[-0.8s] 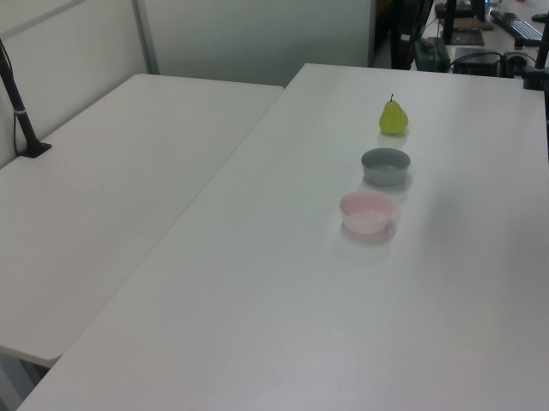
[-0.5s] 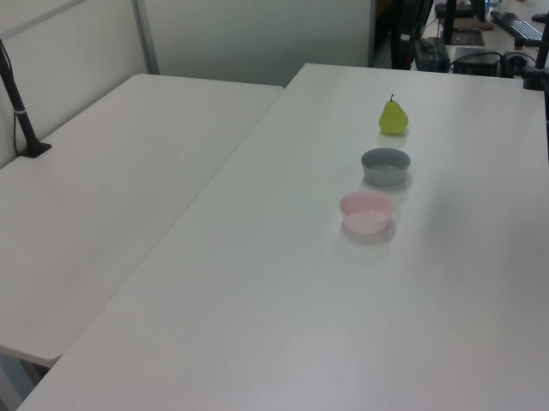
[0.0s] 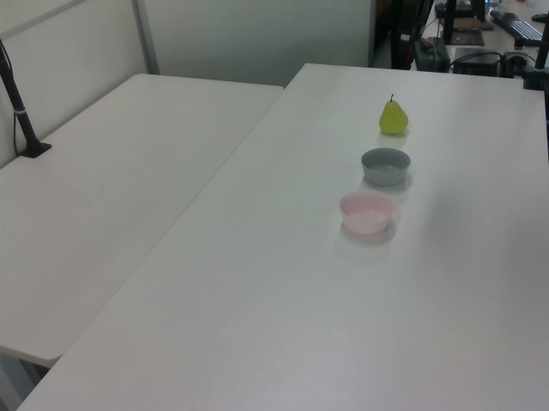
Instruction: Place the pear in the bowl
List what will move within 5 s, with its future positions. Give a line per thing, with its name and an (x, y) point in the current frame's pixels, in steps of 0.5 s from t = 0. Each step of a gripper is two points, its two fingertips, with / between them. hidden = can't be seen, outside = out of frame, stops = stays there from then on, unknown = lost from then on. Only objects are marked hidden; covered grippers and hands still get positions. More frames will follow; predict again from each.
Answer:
green pear: (394, 119) (394, 119) (394, 119) (394, 119) (394, 119) (394, 119) (394, 119) (394, 119) (394, 119) (394, 116) (402, 99)
gripper: (413, 41)/(403, 52) (413, 41)/(403, 52) (411, 48)/(403, 62) (408, 55)/(404, 69) (417, 42)/(417, 58) (401, 67)/(397, 83) (403, 82)/(399, 99) (398, 98)/(394, 116) (394, 104)/(390, 122) (392, 110)/(389, 120) (401, 89)/(399, 100)

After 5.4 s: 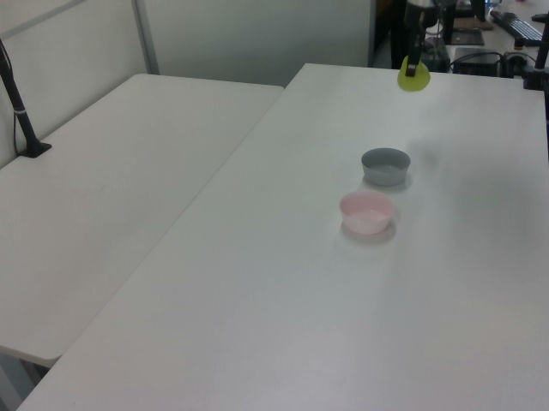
green pear: (413, 74) (421, 64) (404, 80) (390, 105) (373, 157) (369, 189) (370, 203) stops
gripper: (411, 66)/(409, 76) (418, 54)/(417, 63) (402, 70)/(398, 78) (390, 89)/(386, 96) (367, 146)/(365, 155) (367, 180)/(366, 191) (363, 190)/(361, 202) (364, 173)/(359, 193) (381, 120)/(372, 136) (415, 68)/(400, 80) (412, 52)/(401, 65)

